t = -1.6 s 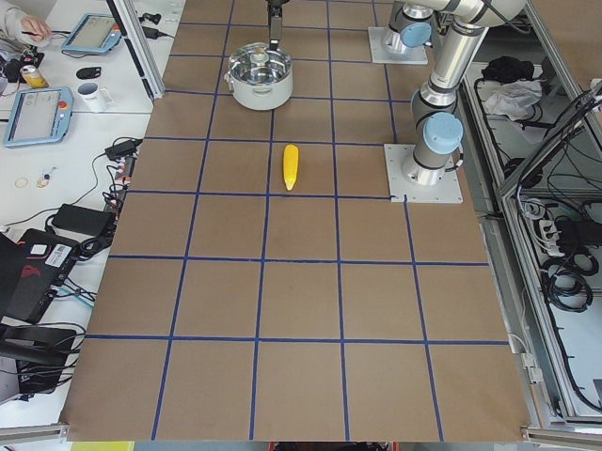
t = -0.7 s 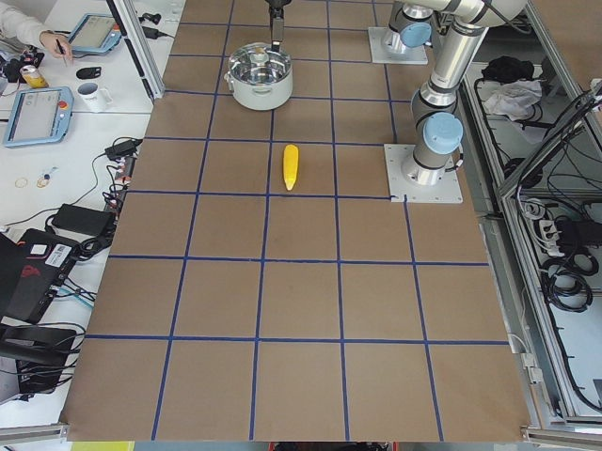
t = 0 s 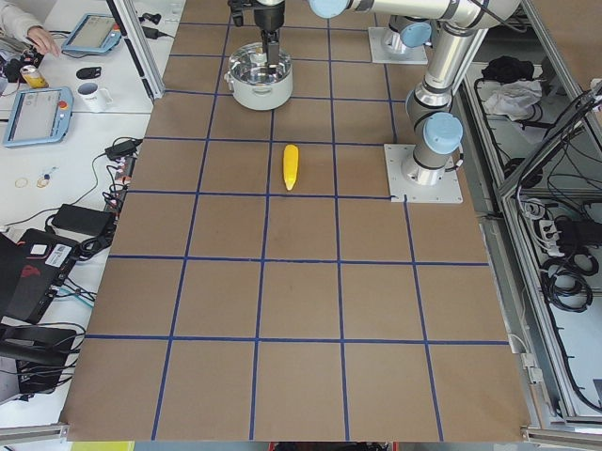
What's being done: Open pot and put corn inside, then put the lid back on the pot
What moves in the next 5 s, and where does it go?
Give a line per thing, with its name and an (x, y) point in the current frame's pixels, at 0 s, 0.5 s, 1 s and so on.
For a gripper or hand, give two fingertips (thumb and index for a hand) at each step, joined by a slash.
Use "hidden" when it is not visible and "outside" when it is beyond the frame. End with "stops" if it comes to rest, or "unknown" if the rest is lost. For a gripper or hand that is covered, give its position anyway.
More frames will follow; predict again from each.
human hand: (49, 45)/(57, 54) (54, 46)/(62, 56) (57, 43)/(67, 52) (58, 28)/(69, 32) (58, 14)/(71, 12) (59, 9)/(71, 8) (59, 11)/(68, 14) (59, 14)/(65, 21) stops
robot's left gripper: (272, 74)/(266, 54) (271, 95)/(262, 77) (287, 116)/(269, 103) (293, 127)/(272, 119) (289, 129)/(265, 126) (297, 139)/(273, 139) (298, 152)/(274, 152) (300, 159)/(277, 159) (304, 163)/(281, 164) (302, 164)/(286, 166) (298, 165)/(290, 165)
robot's right gripper: outside outside outside outside outside outside outside outside outside (256, 19)/(261, 6) (259, 47)/(263, 33)

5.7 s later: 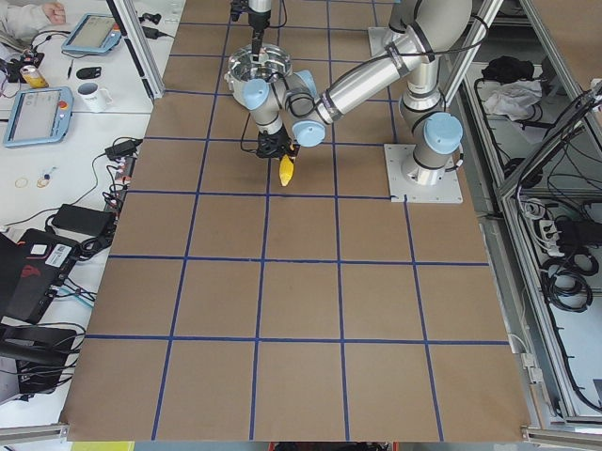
yellow corn cob: (287, 163) (284, 156) (282, 149) (276, 136) (269, 120) (263, 97) (257, 74) (253, 59) (253, 61) (254, 64) (256, 67)
glass pot lid: (260, 62) (260, 62) (260, 62) (258, 53) (257, 41) hidden hidden hidden hidden hidden hidden
robot's left gripper: (293, 162)/(285, 162) (290, 155)/(282, 156) (288, 147)/(279, 148) (286, 138)/(277, 138) (276, 119)/(267, 118) (262, 89)/(254, 89) (255, 63)/(246, 62) (259, 59)/(251, 58) (258, 60)/(250, 59) (260, 62)/(252, 61) (261, 68)/(254, 67)
robot's right gripper: (255, 60)/(259, 46) (254, 60)/(258, 46) (255, 61)/(259, 48) (255, 59)/(258, 51) (253, 34)/(256, 26) outside outside stops

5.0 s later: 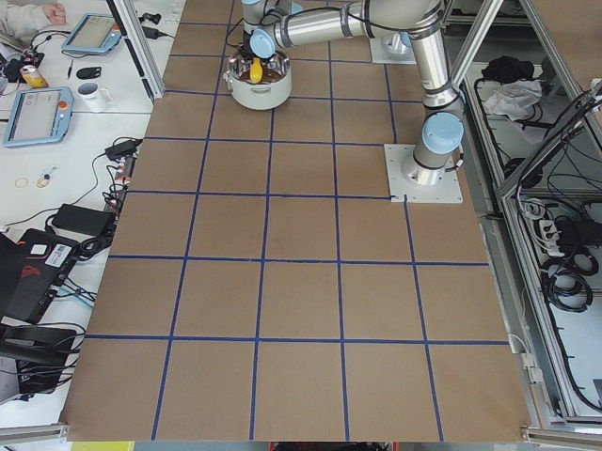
glass pot lid: hidden hidden hidden hidden hidden hidden (260, 42) (260, 49) (261, 56) (261, 59) (260, 61)
robot's left gripper: (261, 68)/(254, 67) (262, 69)/(252, 67) (268, 67)/(246, 65) (268, 64)/(246, 60) (269, 48)/(247, 39) (265, 62)/(243, 51) (260, 79)/(242, 61) (257, 78)/(247, 58) (258, 80)/(249, 60) (268, 67)/(262, 49) (278, 61)/(273, 43)
robot's right gripper: outside outside outside outside outside outside (254, 39)/(256, 31) (255, 52)/(256, 44) (257, 56)/(259, 47) stops

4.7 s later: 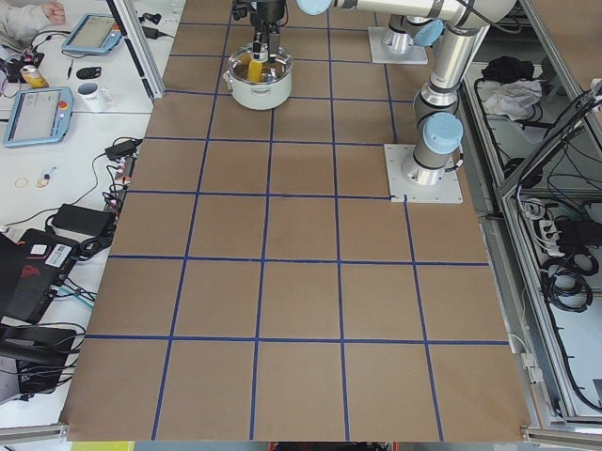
robot's left gripper: (271, 63)/(266, 45) (281, 59)/(277, 40) stops
robot's right gripper: (256, 58)/(258, 50) (255, 58)/(257, 49) (254, 57)/(256, 49) (254, 58)/(255, 50) (255, 59)/(256, 51) (255, 59)/(257, 51) (254, 57)/(256, 44) (258, 20)/(261, 5) outside outside outside

